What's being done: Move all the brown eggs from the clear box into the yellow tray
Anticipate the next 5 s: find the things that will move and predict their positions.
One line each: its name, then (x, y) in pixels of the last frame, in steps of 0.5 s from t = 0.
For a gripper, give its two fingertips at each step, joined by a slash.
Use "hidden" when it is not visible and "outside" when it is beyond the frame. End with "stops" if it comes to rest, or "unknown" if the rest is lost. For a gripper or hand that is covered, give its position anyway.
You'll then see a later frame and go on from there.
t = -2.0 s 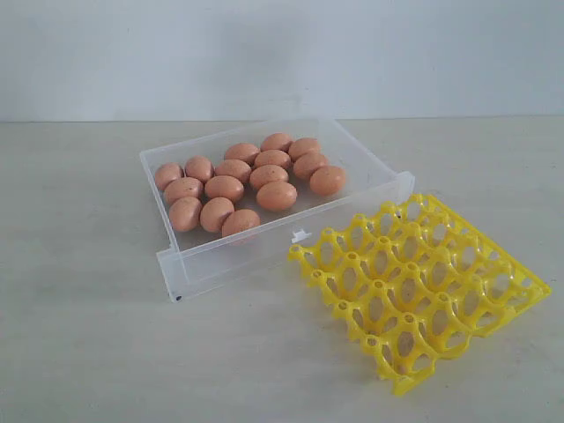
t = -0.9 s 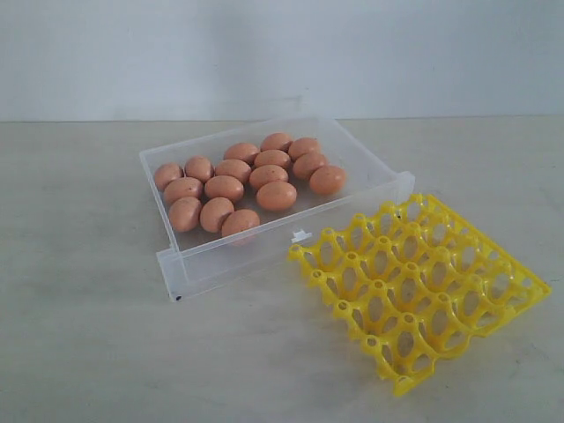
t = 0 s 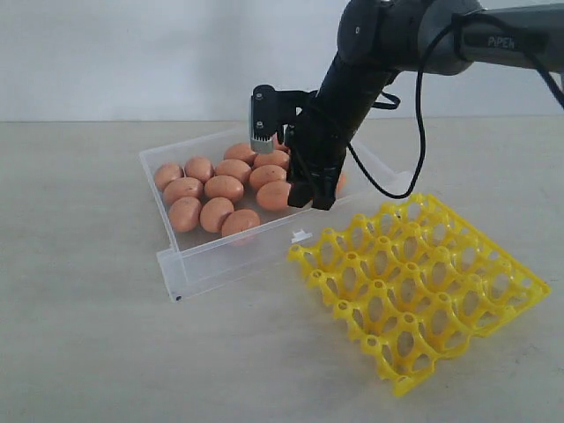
brown egg: (277, 196) (277, 196) (280, 195) (284, 194) (279, 165) (312, 155) (354, 191) hidden (378, 179) (337, 211) (316, 235)
robot's right gripper: (293, 203)/(292, 181) (268, 198)/(267, 164) (274, 206)/(273, 173) (282, 207)/(283, 181) (261, 165)/(278, 149) (293, 171)/(315, 154) (357, 191)/(383, 173) (492, 0)/(534, 8) (422, 38)/(433, 53) (297, 225)/(308, 213) (314, 250)/(327, 234)

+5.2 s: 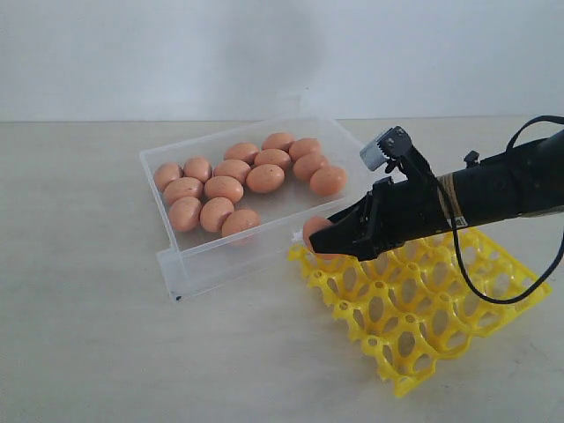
brown egg: (321, 237) (319, 236) (317, 241) (321, 253) stops
robot's right gripper: (313, 242)/(326, 227) (311, 241)/(325, 227) (309, 245)/(322, 230) (305, 239)/(323, 221) (326, 111)/(326, 111) (192, 129)/(192, 129) (470, 70)/(470, 69) (362, 150)/(365, 141) (320, 178)/(319, 147) (320, 192)/(316, 162) (317, 169)/(317, 167)

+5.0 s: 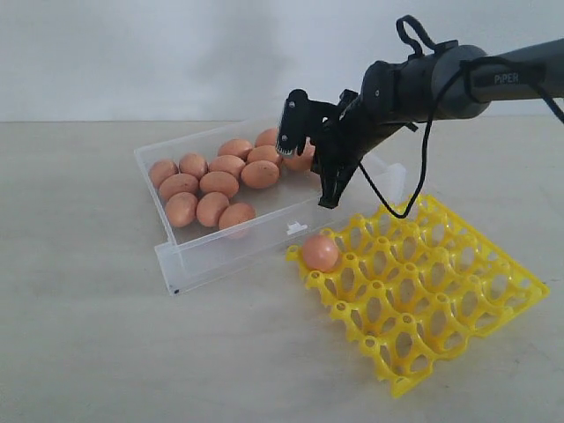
brown egg: hidden (333, 164) (333, 164) (333, 164) (333, 164) (334, 166) (336, 165) (339, 159) (325, 152) hidden hidden
yellow egg tray: (416, 286) (416, 286) (416, 286) (416, 286) (416, 286) (416, 286) (416, 286) (416, 286) (416, 286) (416, 286) (405, 289)
robot's right gripper: (317, 169)/(317, 167) (315, 138)/(315, 138) (312, 160)/(330, 135) (331, 155)/(341, 127) (320, 172)/(327, 145) (319, 176)/(323, 148) (323, 185)/(330, 162) (320, 168)/(334, 149) (315, 125)/(337, 121) (457, 103)/(495, 106) (376, 88)/(395, 91)

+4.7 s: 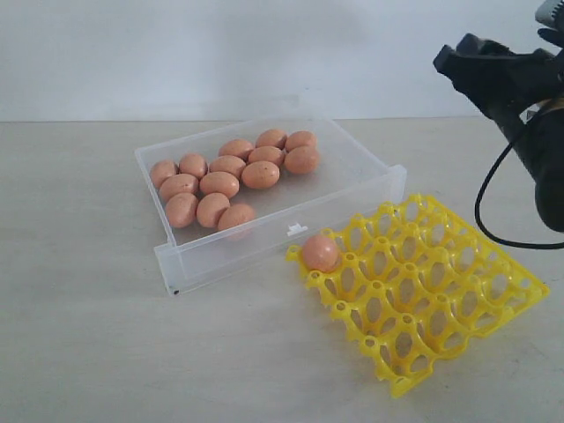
brown egg: (321, 253) (305, 250) (289, 248) (282, 250) (276, 252) (269, 254) stops
brown egg: hidden hidden (352, 224) (336, 229) (320, 234) (303, 239) stops
yellow egg tray: (416, 286) (397, 290) (379, 294) (373, 294) (368, 293) (362, 293) stops
robot's right gripper: (460, 43)/(492, 56) (364, 157)/(375, 159) (336, 209)/(345, 208) (330, 187)/(339, 180) (281, 234)/(292, 218) (278, 225)/(294, 207) (260, 177)/(275, 163) (258, 111)/(262, 111) (260, 99)/(269, 96) (291, 117)/(299, 110) (253, 134)/(274, 121)

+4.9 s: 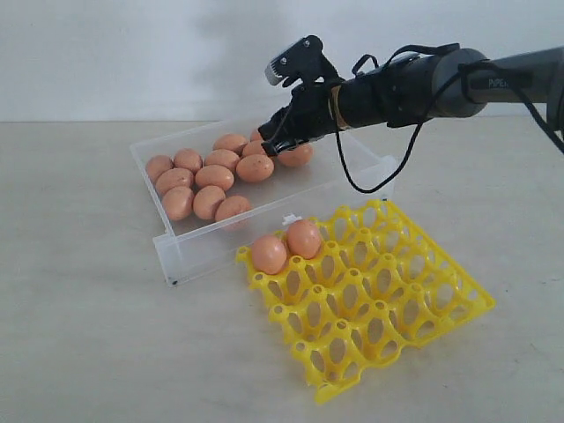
brown egg: (234, 213) (234, 213) (234, 213) (234, 213) (234, 213) (234, 213) (234, 213) (236, 213) (239, 210) (257, 168) (328, 104)
robot's right gripper: (261, 133)/(278, 119) (217, 131)/(238, 126) (284, 99)/(308, 87) (303, 93)/(303, 92) (336, 107)/(336, 106) (276, 173)/(292, 167) (223, 189)/(250, 178) (225, 216)/(255, 210) (217, 208)/(248, 207) (252, 173)/(277, 171) (306, 109)/(336, 104)

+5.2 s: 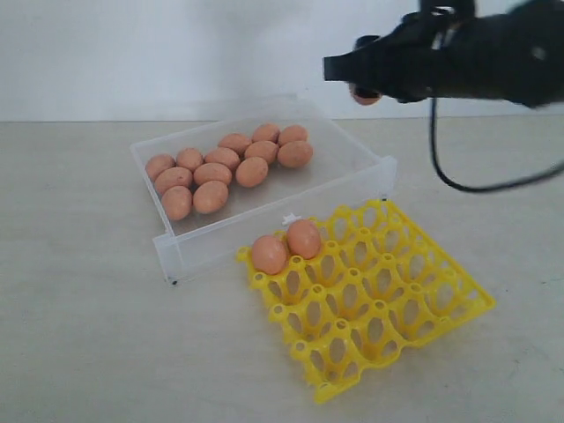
brown egg: (365, 87) (386, 148) (361, 191) (348, 212) (343, 218) (338, 224) stops
robot's right gripper: (349, 66)/(385, 64) (360, 144)/(393, 140) (361, 183)/(372, 175) (331, 201)/(343, 184) (325, 213)/(339, 196) (322, 207)/(344, 188) (321, 184)/(340, 175) (332, 111)/(333, 111) (337, 67)/(337, 67) (355, 85)/(355, 85) (269, 73)/(269, 73)

